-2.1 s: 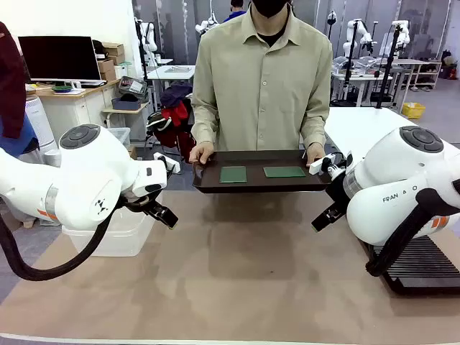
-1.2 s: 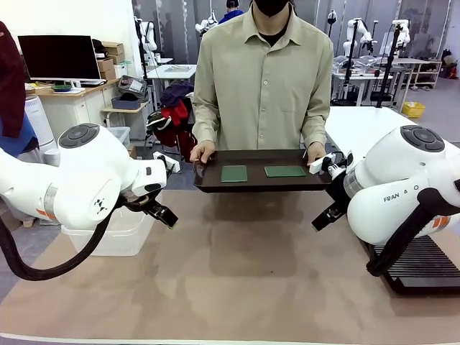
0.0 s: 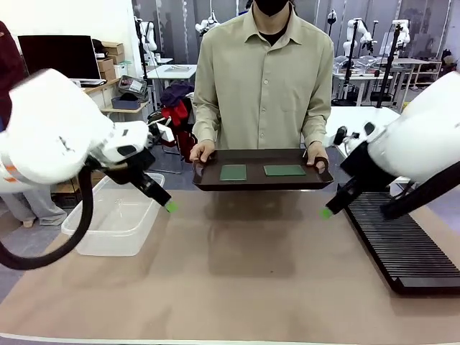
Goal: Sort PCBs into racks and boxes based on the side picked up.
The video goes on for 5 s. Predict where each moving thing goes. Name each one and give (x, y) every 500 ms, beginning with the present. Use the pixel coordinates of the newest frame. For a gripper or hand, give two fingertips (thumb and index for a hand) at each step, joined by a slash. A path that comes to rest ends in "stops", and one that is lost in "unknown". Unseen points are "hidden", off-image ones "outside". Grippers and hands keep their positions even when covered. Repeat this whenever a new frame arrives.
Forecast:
green circuit board: (233, 172) (232, 172) (233, 172) (233, 173) (231, 173) (231, 173) (230, 173) (229, 173) (227, 171) (226, 168) (229, 163)
hand on the left: (203, 160)/(191, 160) (202, 160)/(191, 160) (203, 160)/(192, 160) (203, 161)/(191, 160) (202, 161)/(190, 160) (201, 161)/(189, 160) (200, 161)/(189, 160) (200, 160)/(187, 161) (207, 155)/(187, 162) (237, 160)/(207, 164) (234, 157)/(214, 158)
robot's left gripper: (173, 210)/(156, 195) (157, 172)/(148, 153) (147, 155)/(137, 138) (155, 155)/(145, 141) (153, 136)/(147, 126) (153, 133)/(144, 119) stops
robot's right gripper: (339, 201)/(323, 216) (365, 164)/(352, 176) (386, 138)/(375, 150) (385, 130)/(377, 140) (385, 111)/(381, 119) (387, 107)/(381, 116) stops

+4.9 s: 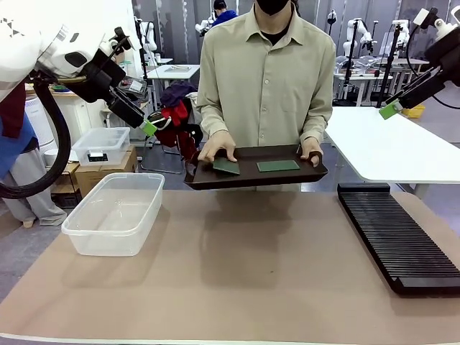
dark brown tray: (255, 167) (258, 166) (257, 165) (253, 162) (243, 160) (236, 158) (236, 159) (242, 161) (247, 163) stops
green circuit board: (226, 166) (231, 139) (215, 114) (192, 121) (175, 130) (164, 134) (164, 135) (168, 136) (174, 136) stops
green circuit board: (278, 165) (280, 166) (279, 165) (275, 162) (264, 158) (258, 156) (259, 157) (266, 160) (271, 163) stops
hand on the left: (234, 160)/(211, 161) (228, 136)/(223, 138) (211, 113)/(221, 119) (193, 115)/(197, 122) (178, 123)/(168, 127) (169, 127)/(155, 129) (168, 128)/(155, 128) (174, 128)/(157, 130) (179, 129)/(161, 131) stops
hand on the right: (303, 158)/(315, 165) (305, 159)/(317, 166) (304, 158)/(316, 165) (299, 155)/(311, 162) (287, 151)/(300, 158) (281, 149)/(294, 155) (284, 150)/(296, 156) (292, 154)/(303, 160) (298, 157)/(310, 164) (300, 158)/(311, 166) (300, 159)/(311, 168)
robot's left gripper: (153, 133)/(143, 117) (153, 133)/(143, 117) (153, 133)/(143, 117) (153, 133)/(143, 117) (153, 133)/(143, 117) (153, 133)/(143, 117) (153, 133)/(143, 117) (153, 133)/(143, 118) (147, 129)/(136, 131) (151, 132)/(144, 140) (152, 129)/(142, 141)

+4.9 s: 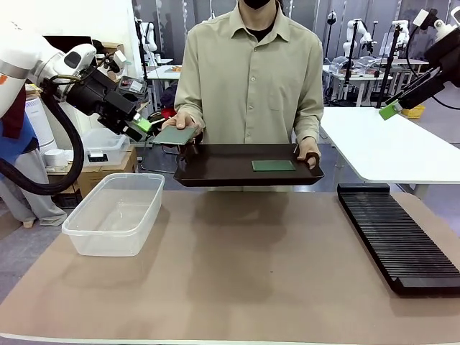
green circuit board: (175, 135) (174, 134) (174, 133) (173, 132) (172, 131) (171, 129) (169, 126) stops
hand on the left: (180, 128)/(163, 129) (181, 127)/(164, 128) (181, 126)/(164, 127) (181, 125)/(164, 125) (179, 124)/(163, 124) (178, 122)/(164, 122) (178, 119)/(162, 116) (178, 118)/(161, 115) (178, 118)/(161, 115) (182, 133)/(167, 132) (185, 159)/(172, 160)
hand on the right: (300, 159)/(311, 167) (301, 159)/(312, 168) (302, 159)/(313, 168) (302, 160)/(314, 168) (302, 160)/(315, 168) (303, 160)/(315, 167) (303, 159)/(315, 167) (302, 158)/(314, 166) (302, 158)/(314, 166) (300, 156)/(312, 164) (293, 153)/(305, 160)
robot's left gripper: (150, 130)/(141, 140) (157, 119)/(145, 144) (169, 114)/(160, 143) (173, 110)/(167, 141) (173, 116)/(169, 136) (171, 121)/(169, 130) (167, 124)/(167, 125) stops

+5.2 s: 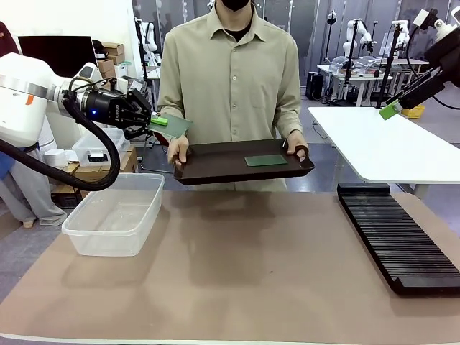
dark brown tray: (243, 162) (257, 163) (264, 165) (267, 168) (267, 167) (266, 165) stops
green circuit board: (170, 125) (163, 137) (137, 162) (123, 191) (126, 203) (131, 211) (132, 217) (132, 227) stops
green circuit board: (266, 160) (282, 163) (288, 167) (290, 169) (291, 168) (290, 166) stops
hand on the left: (183, 161)/(170, 162) (198, 160)/(185, 161) (203, 160)/(190, 161) (206, 162)/(192, 162) (206, 162)/(192, 161) (206, 160)/(192, 160) stops
hand on the right: (289, 153)/(302, 160) (308, 155)/(319, 164) (315, 160)/(327, 168) (317, 163)/(328, 171) (317, 162)/(329, 171) (316, 160)/(327, 168) stops
robot's left gripper: (167, 125)/(167, 126) (164, 131)/(164, 132) (136, 160)/(135, 161) (122, 190)/(121, 190) (124, 202)/(124, 202) (132, 214)/(131, 214) (138, 210)/(125, 215) (137, 201)/(114, 208) (134, 190)/(110, 196) stops

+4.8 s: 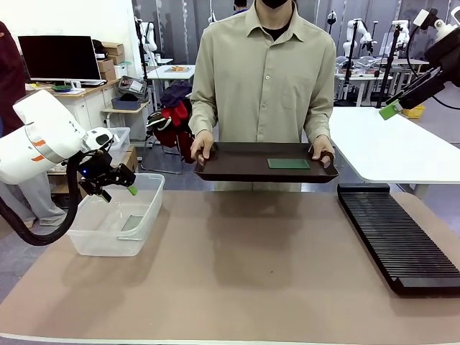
dark brown tray: (265, 162) (265, 163) (265, 164) (265, 164) (266, 165) (267, 165) (269, 165) (263, 160) (246, 158) (238, 159) (234, 161)
green circuit board: (289, 164) (289, 165) (289, 165) (289, 166) (289, 166) (290, 167) (291, 167) (297, 151) (330, 120) (327, 119) (326, 121)
hand on the left: (206, 157)/(193, 158) (206, 158)/(193, 158) (205, 159)/(192, 159) (205, 160)/(192, 159) (205, 160)/(192, 160) (206, 161)/(193, 160) (209, 158)/(195, 158) (205, 154)/(191, 156) (191, 153)/(177, 156) (183, 155)/(168, 157) (180, 157)/(165, 159)
hand on the right: (314, 159)/(326, 166) (314, 160)/(326, 167) (315, 160)/(326, 168) (315, 161)/(327, 168) (316, 161)/(327, 169) (311, 157)/(323, 165) (290, 145)/(302, 150) (297, 147)/(301, 153) (328, 113)/(321, 125) (323, 114)/(328, 122) (321, 116)/(333, 122)
robot's left gripper: (135, 194)/(110, 200) (127, 173)/(108, 178) (129, 136)/(119, 134) (144, 120)/(132, 114) (149, 126)/(137, 119) stops

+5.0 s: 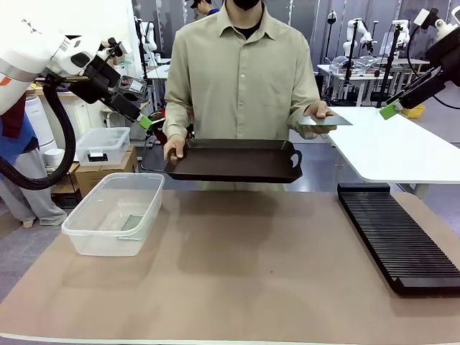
dark brown tray: (234, 161) (247, 162) (250, 163) (250, 164) (249, 165) (248, 165) stops
green circuit board: (326, 121) (326, 132) (331, 133) (331, 133) (332, 133) (333, 133) (333, 134) (333, 134) (334, 133) stops
hand on the left: (180, 157)/(165, 159) (191, 156)/(178, 158) stops
hand on the right: (321, 116)/(333, 122) (323, 128)/(339, 132) (328, 129)/(344, 132) (328, 129)/(344, 132) (329, 129)/(344, 132) (330, 129)/(345, 132) (331, 130)/(346, 131) (331, 130)/(346, 130) (331, 128)/(346, 129) (332, 127)/(345, 126) (333, 124)/(347, 122)
robot's right gripper: (388, 107)/(382, 116) (388, 107)/(382, 116) (383, 116)/(377, 115) (389, 133)/(383, 113) (377, 143)/(369, 122) (368, 143)/(364, 117) (356, 143)/(356, 112) (355, 143)/(355, 111) (345, 134)/(346, 122) (346, 129)/(346, 128) (347, 129)/(347, 128)

